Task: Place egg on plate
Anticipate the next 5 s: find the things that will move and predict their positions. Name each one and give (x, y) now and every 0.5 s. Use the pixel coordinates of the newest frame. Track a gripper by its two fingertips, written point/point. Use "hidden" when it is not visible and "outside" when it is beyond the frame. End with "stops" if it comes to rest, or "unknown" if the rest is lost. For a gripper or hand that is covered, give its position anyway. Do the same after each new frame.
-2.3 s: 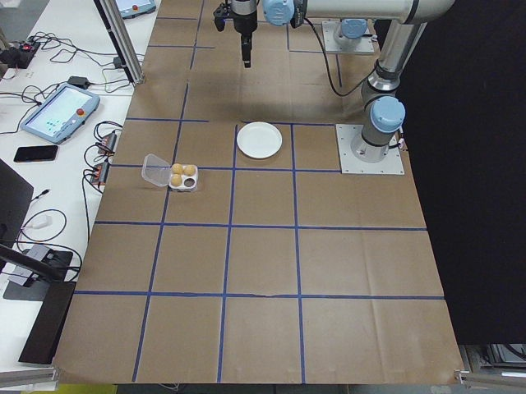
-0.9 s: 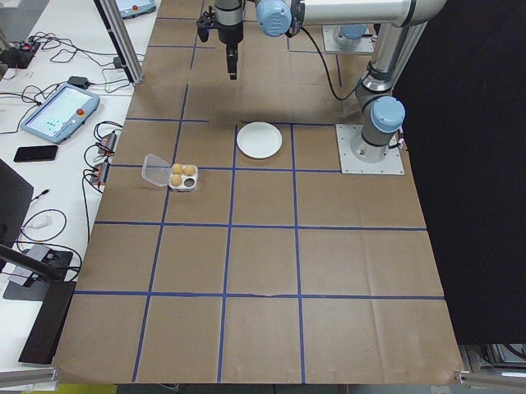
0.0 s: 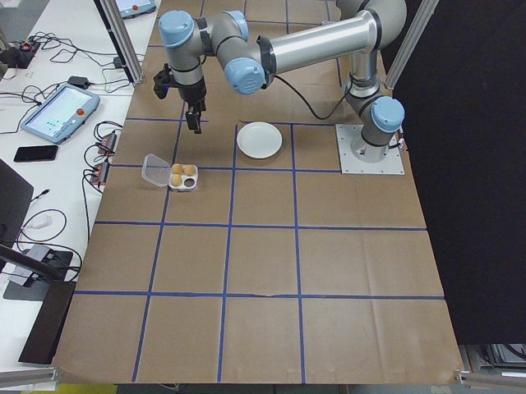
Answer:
brown egg: (190, 170) (190, 170) (190, 170) (190, 170) (190, 170) (190, 170) (190, 170) (190, 171) (189, 168) (189, 166) (203, 142)
robot's left gripper: (194, 137)/(199, 117) (187, 157)/(192, 136) (188, 170)/(194, 151) (192, 178)/(197, 159) (190, 181)/(195, 162) (189, 182)/(193, 164) (189, 180)/(193, 166) (190, 178)/(192, 168) (191, 175)/(191, 171) (190, 169)/(191, 167) (197, 150)/(197, 149)

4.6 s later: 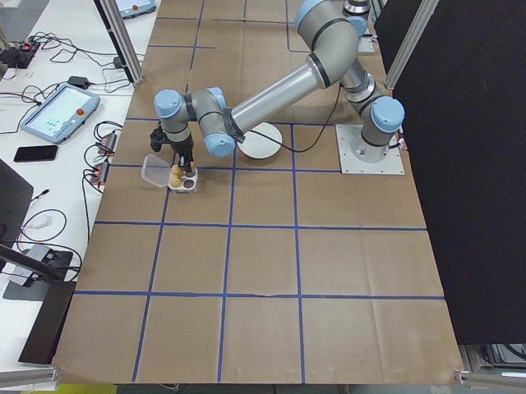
brown egg: (189, 165) (207, 135) (225, 105) (236, 106) (245, 120) (254, 134) (253, 137) (249, 139) (249, 139) (248, 140) (247, 143)
robot's left gripper: (191, 165)/(191, 164) (200, 144)/(200, 143) (220, 106)/(220, 105) (250, 106)/(250, 106) (256, 130)/(256, 130) (258, 141)/(258, 125) (254, 134)/(254, 119) (236, 132)/(237, 116) (206, 147)/(209, 129) (190, 157)/(201, 140) (180, 161)/(201, 148)

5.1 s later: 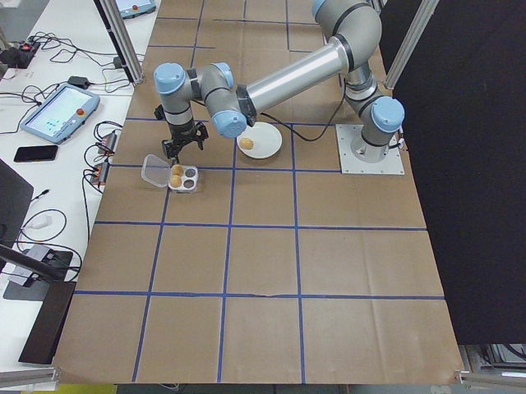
brown egg: (176, 180) (176, 180) (176, 180) (176, 180) (176, 181) (176, 181) (175, 181) (174, 179) (183, 170) (202, 151) (221, 133)
robot's left gripper: (178, 161)/(201, 149) (159, 167)/(184, 160) (160, 176)/(184, 168) (163, 181)/(186, 174) (166, 184)/(187, 177) (169, 184)/(184, 179) (172, 183)/(181, 180) (172, 182)/(178, 180) (168, 175)/(175, 173) (184, 153)/(190, 150) (225, 129)/(229, 125)

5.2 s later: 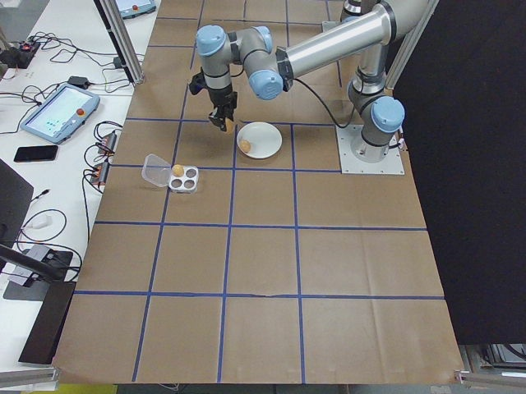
brown egg: (228, 126) (239, 129) (249, 132) (253, 132) (248, 129) stops
robot's left gripper: (239, 122)/(241, 118) (255, 121)/(255, 117) (256, 138)/(254, 125) (254, 138)/(252, 122) (242, 125)/(240, 108) (222, 130)/(220, 113) (178, 152)/(178, 133) (164, 169)/(168, 150) (172, 176)/(176, 157) (175, 178)/(178, 160) (177, 180)/(180, 166)

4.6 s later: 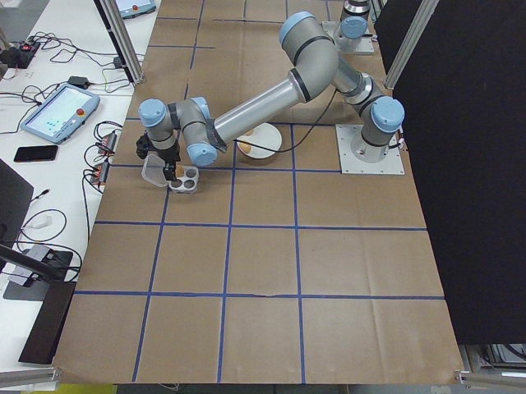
brown egg: (178, 170) (177, 170) (176, 171) (175, 171) (174, 170) (200, 151) (226, 132) (247, 123) (257, 132) (260, 137) (261, 142)
robot's left gripper: (175, 179)/(178, 162) (179, 179)/(181, 167) (180, 178)/(181, 168) (179, 176)/(181, 169) (180, 173)/(180, 169) (187, 156)/(187, 153) (222, 131)/(222, 129) (255, 122)/(254, 120) (262, 136)/(261, 129) (258, 141)/(255, 126) (247, 129)/(245, 113)

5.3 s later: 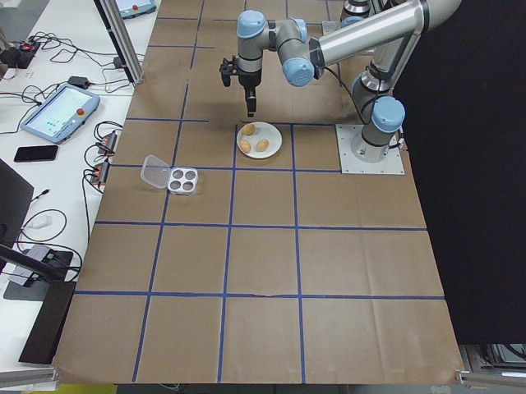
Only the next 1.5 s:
robot's left gripper: (251, 115)/(249, 98) (255, 88)/(251, 72) (251, 71)/(247, 55) (249, 65)/(246, 50)

